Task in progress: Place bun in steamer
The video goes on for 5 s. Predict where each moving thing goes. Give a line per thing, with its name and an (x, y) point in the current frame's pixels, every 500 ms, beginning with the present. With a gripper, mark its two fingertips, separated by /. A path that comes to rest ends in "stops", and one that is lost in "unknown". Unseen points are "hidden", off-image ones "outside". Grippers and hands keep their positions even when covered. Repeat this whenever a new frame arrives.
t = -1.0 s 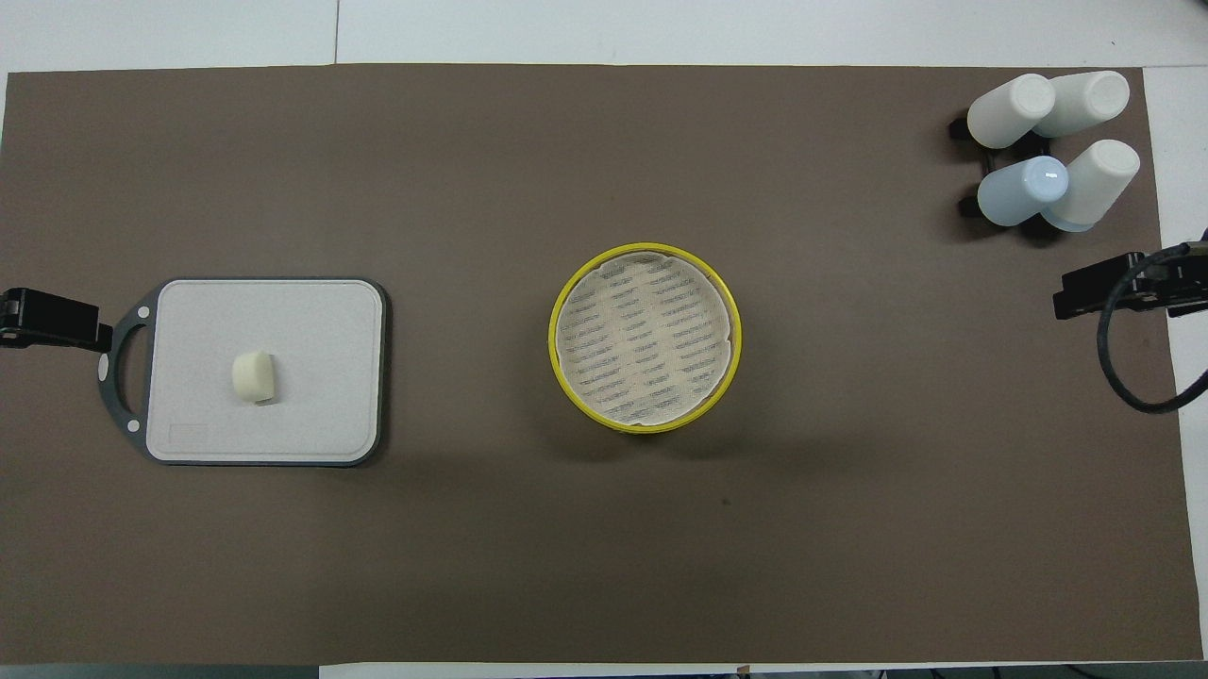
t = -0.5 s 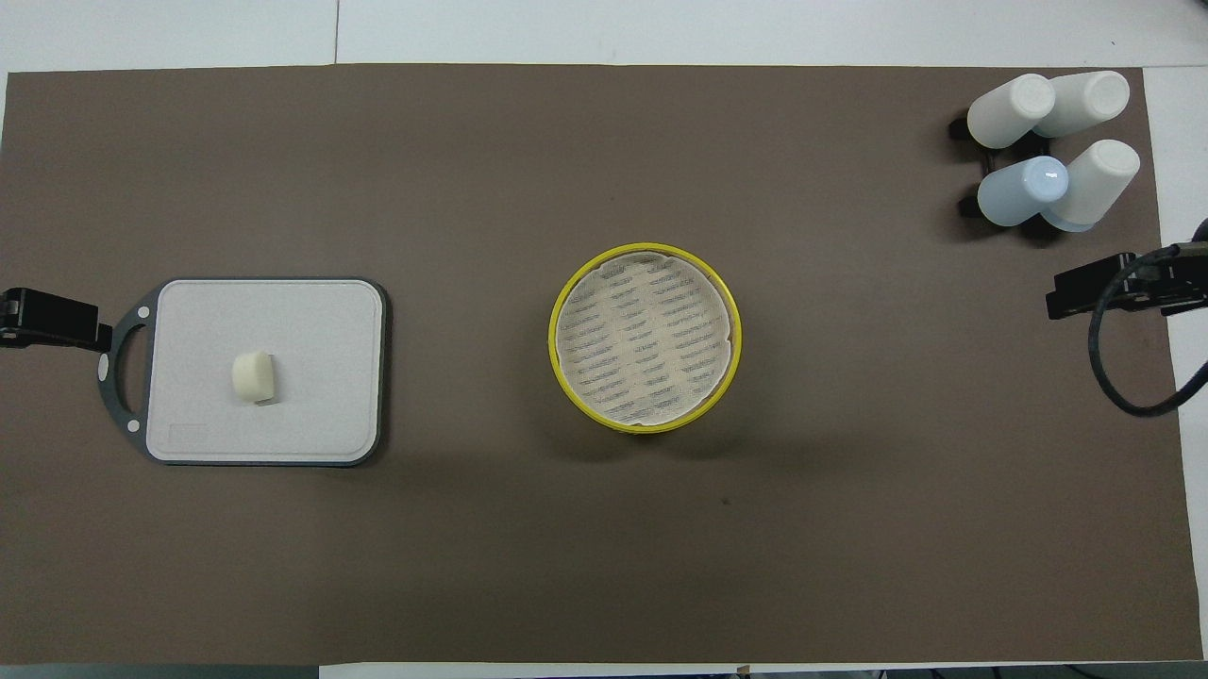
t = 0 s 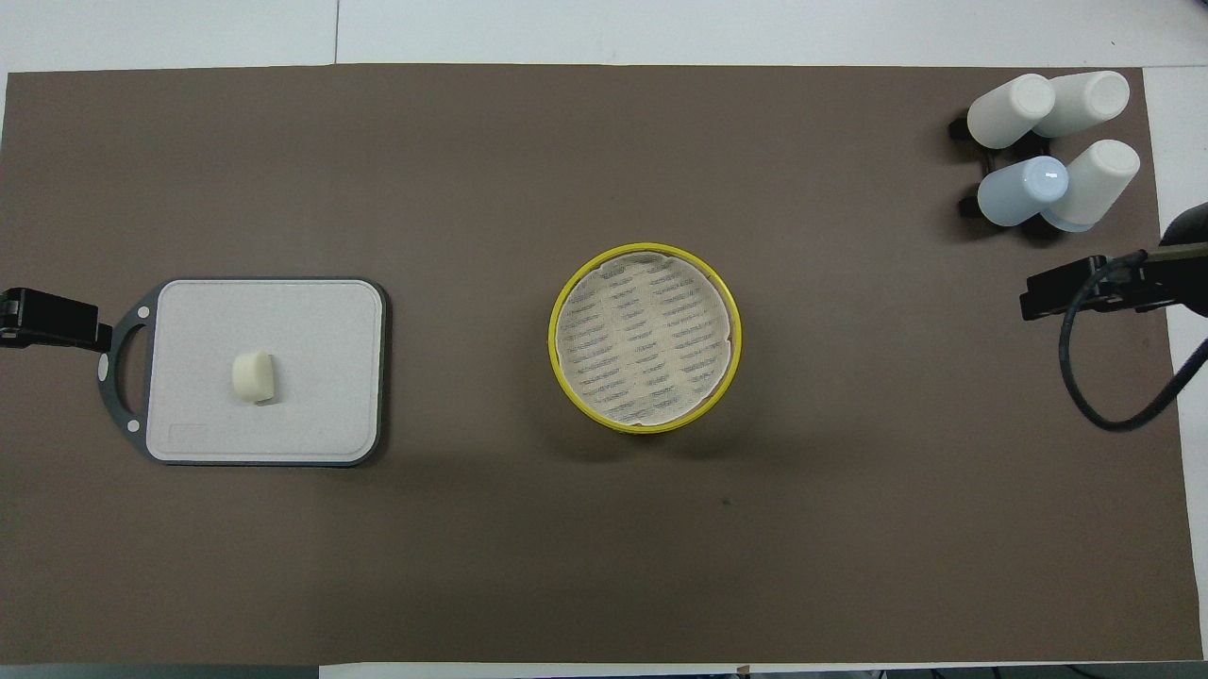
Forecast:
small white bun: (255, 377) (255, 377) (255, 377) (255, 377) (255, 377) (249, 372) (206, 333) (233, 304) (487, 296) hidden hidden
yellow-rimmed woven steamer lid: (646, 338) (646, 338) (646, 338) (646, 338) (646, 338) (646, 338) (665, 330) (760, 288) (896, 238) (918, 227) (912, 230)
robot's left gripper: (99, 337)/outside (115, 333)/(12, 340) (229, 366)/(151, 369) (277, 373)/(210, 376) (274, 376)/(227, 382) (261, 373)/(243, 375) (203, 326)/(180, 330) (231, 297)/(205, 304) (526, 296)/(505, 303) (616, 342)/(595, 346) (627, 343)/(585, 351)
robot's right gripper: (1127, 300)/(1023, 308) (782, 316)/(683, 325) (582, 336)/(501, 349) (572, 360)/(510, 372) (583, 360)/(526, 369) (571, 367)/(541, 372) (559, 363)/(552, 365) (661, 302)/(653, 303) (790, 281)/(783, 283) (819, 274)/(812, 276) (816, 276)/(809, 279)

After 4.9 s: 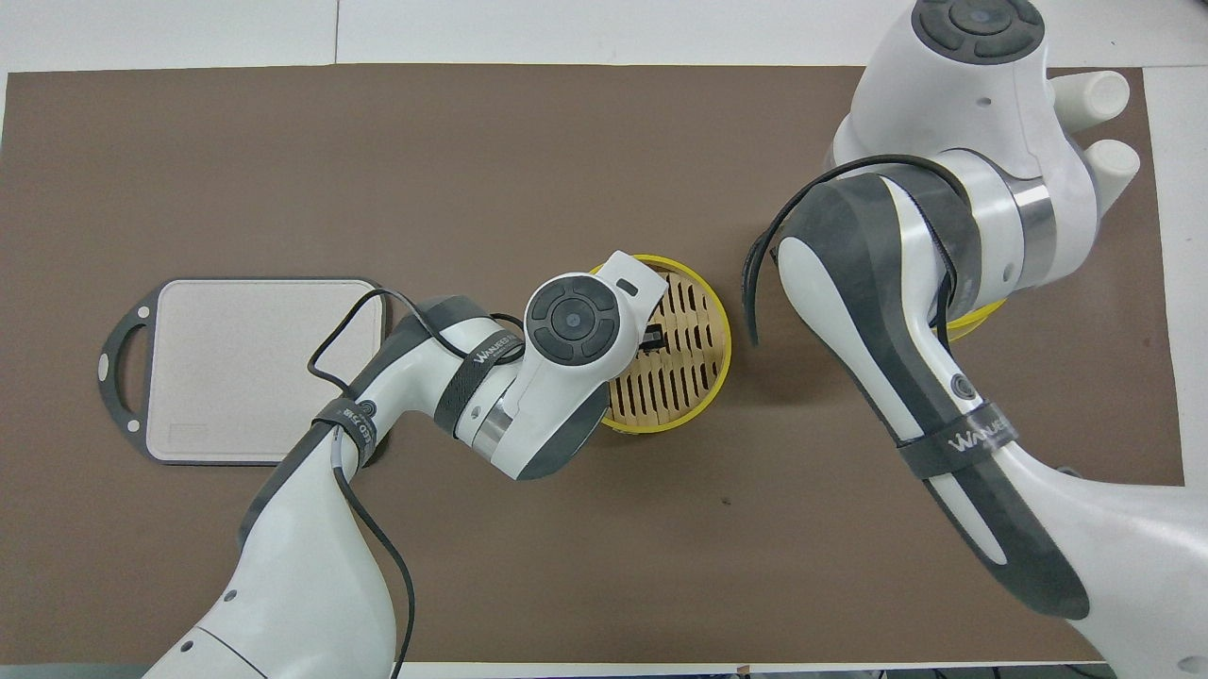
yellow-rimmed woven steamer lid: (912, 230) hidden (655, 316) (649, 344) stops
robot's left gripper: (625, 345)/(588, 351) (536, 298)/(463, 322) (227, 278)/(137, 301) (159, 307)/(63, 323) (164, 308)/(64, 323) (141, 307)/(38, 324) (152, 314)/(50, 328) stops
robot's right gripper: (817, 276)/(809, 279) (778, 272)/(771, 274) (547, 348)/(539, 350) (558, 365)/(550, 367) (558, 372)/(550, 374) (559, 360)/(552, 362) (558, 355)/(540, 360) (594, 330)/(532, 344) (791, 309)/(701, 315) (1014, 341)/(911, 348) (1062, 327)/(964, 336)

